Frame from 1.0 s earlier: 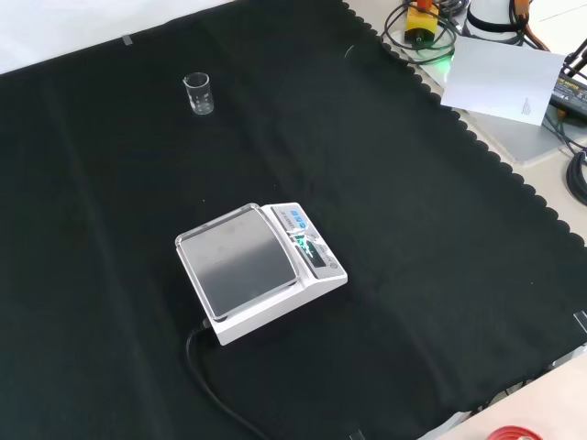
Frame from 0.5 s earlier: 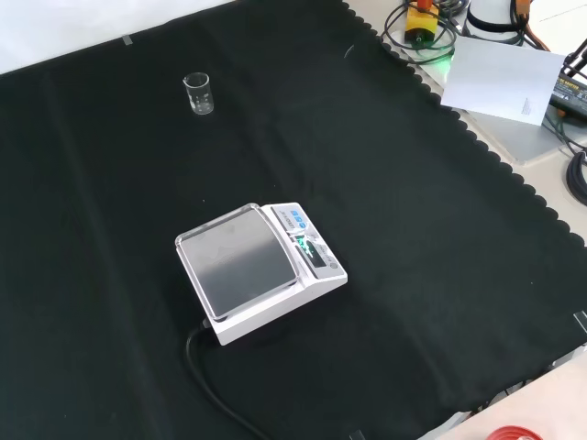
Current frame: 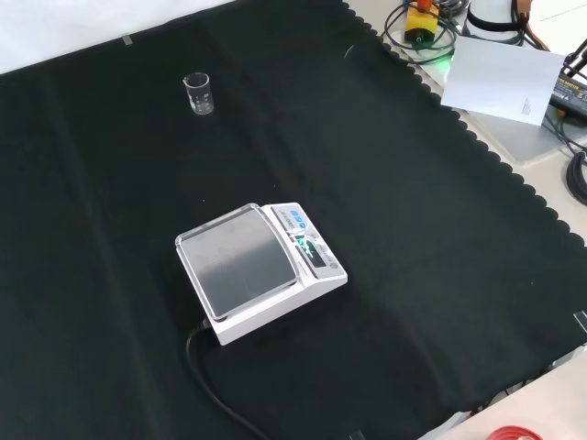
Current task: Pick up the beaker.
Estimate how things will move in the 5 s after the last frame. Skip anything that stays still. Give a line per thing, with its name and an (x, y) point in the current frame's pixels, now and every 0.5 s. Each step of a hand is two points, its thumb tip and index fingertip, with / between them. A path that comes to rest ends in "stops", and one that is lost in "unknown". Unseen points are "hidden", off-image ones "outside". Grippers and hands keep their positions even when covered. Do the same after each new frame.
robot hand: outside outside outside outside (235, 8)/(189, 2) (217, 15)/(174, 6) (217, 31)/(173, 24) (221, 49)/(176, 44) (226, 67)/(179, 65) (230, 78)/(178, 75) (229, 87)/(174, 85)

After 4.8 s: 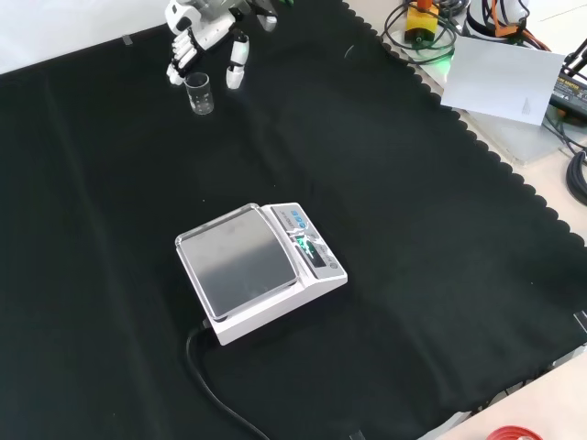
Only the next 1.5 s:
robot hand: (233, 85)/(177, 82) (224, 91)/(170, 89) (219, 93)/(177, 95) (216, 94)/(183, 99)

